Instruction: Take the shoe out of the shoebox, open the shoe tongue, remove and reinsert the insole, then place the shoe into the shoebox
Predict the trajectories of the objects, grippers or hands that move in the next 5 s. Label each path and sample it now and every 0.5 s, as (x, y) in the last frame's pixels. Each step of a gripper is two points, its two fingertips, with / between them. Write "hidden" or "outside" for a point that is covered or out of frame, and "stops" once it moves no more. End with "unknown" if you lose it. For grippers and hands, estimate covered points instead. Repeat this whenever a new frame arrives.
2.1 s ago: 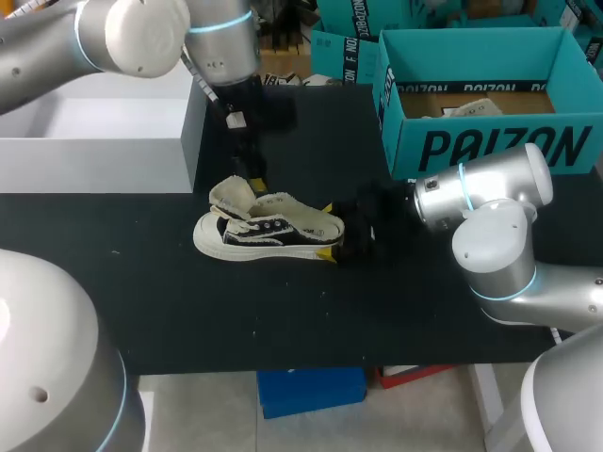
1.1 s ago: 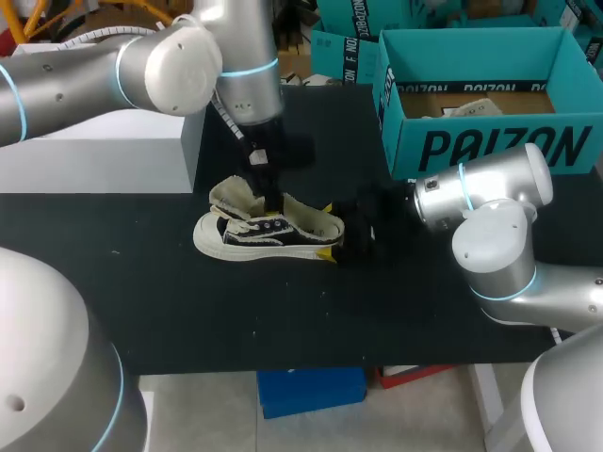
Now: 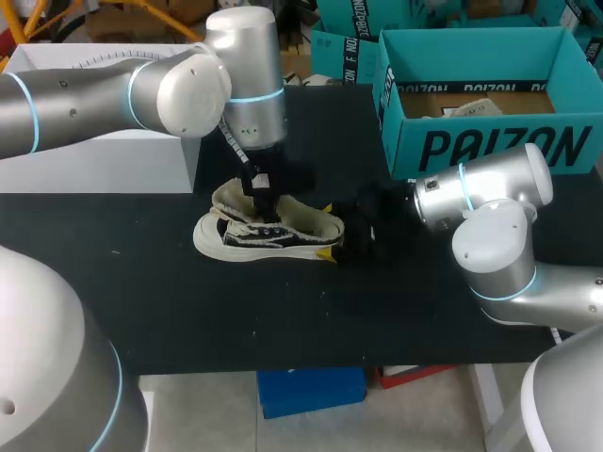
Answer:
robot's left gripper: (280, 243)/(280, 243) (282, 245)/(282, 245) (282, 240)/(281, 247) (275, 241)/(275, 248) (266, 240)/(266, 248) (265, 235)/(264, 243) (265, 225)/(265, 235) (267, 233)/(267, 234) (267, 234)/(267, 234) (270, 232)/(270, 233) (274, 229)/(274, 229)

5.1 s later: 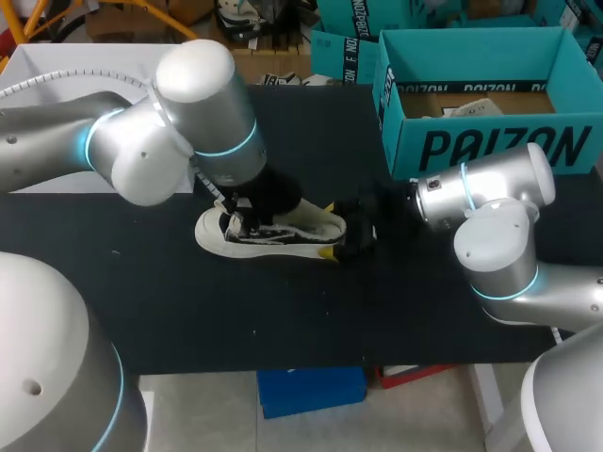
robot's left gripper: (274, 228)/(274, 228) (277, 223)/(277, 223) (275, 221)/(275, 221) (273, 218)/(273, 218) (271, 216)/(271, 216) (271, 217)/(271, 217) (291, 201)/(285, 219) (315, 204)/(308, 218) (327, 211)/(321, 225) (329, 220)/(323, 236) (330, 219)/(326, 230)

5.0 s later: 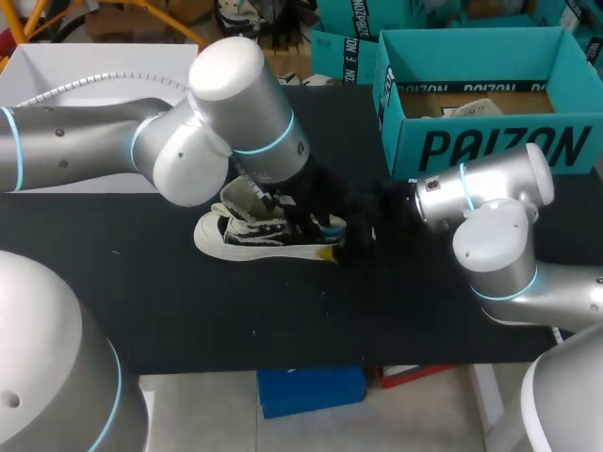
blue-backed insole: (274, 229) (275, 227) (278, 224) (288, 212) (312, 180) (325, 184) (328, 186) (324, 183) (322, 179) (322, 175) (321, 171)
robot's left gripper: (330, 219)/(326, 230) (329, 221)/(328, 223) (334, 215)/(333, 217) (326, 198)/(325, 200) (340, 156)/(339, 159) (337, 154)/(336, 157) (340, 151)/(338, 154) (325, 134)/(323, 136) (314, 115)/(313, 117) (303, 113)/(302, 114) (302, 105)/(301, 107)

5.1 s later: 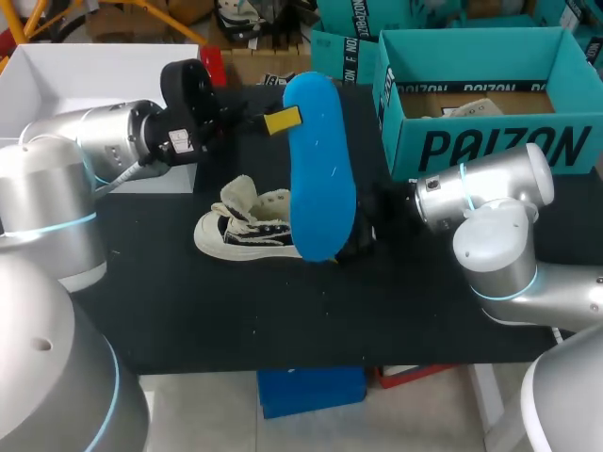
robot's right gripper: (319, 253)/(320, 223) (321, 247)/(320, 210) (334, 231)/(328, 195) (337, 222)/(330, 189) (337, 220)/(331, 187) (330, 216)/(324, 183) (322, 221)/(319, 187) (315, 219)/(313, 185) (322, 221)/(321, 187) (327, 227)/(326, 191) (333, 234)/(334, 197)

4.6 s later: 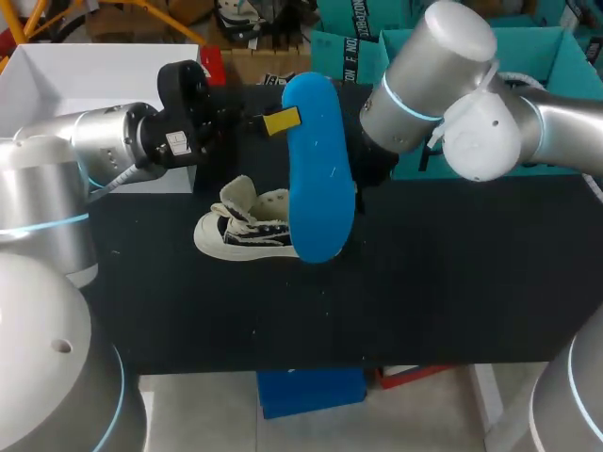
robot's right gripper: (328, 229)/(328, 193) (335, 236)/(335, 199) (335, 244)/(338, 208) (333, 250)/(335, 214) (338, 250)/(338, 214) (345, 229)/(342, 194) (327, 208)/(325, 187) (305, 207)/(304, 190) (292, 214)/(291, 197) (287, 219)/(286, 204) (283, 222)/(283, 218)

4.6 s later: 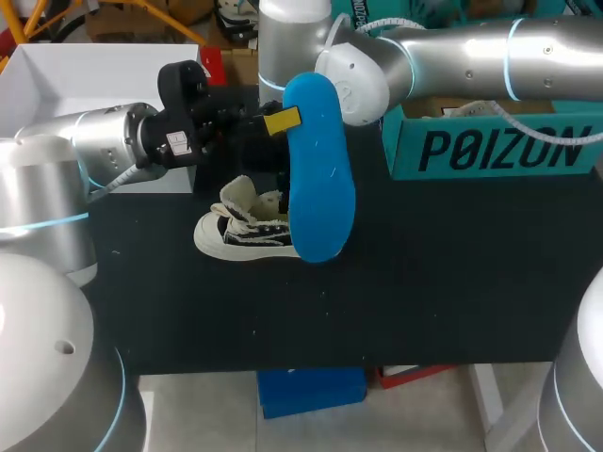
black and white canvas sneaker: (268, 229) (268, 228) (269, 228) (269, 228) (282, 212) (290, 193) (294, 189) (292, 195) (294, 208) (296, 214) (296, 217)
robot's right gripper: (286, 221)/(286, 206) (284, 221)/(284, 219) (284, 220)/(284, 219) (285, 221)/(285, 220) (294, 205)/(294, 204) (307, 185)/(308, 184) (318, 184)/(318, 184) (314, 198)/(315, 198) (315, 217)/(316, 217) (318, 224)/(320, 224) (306, 216)/(340, 217)

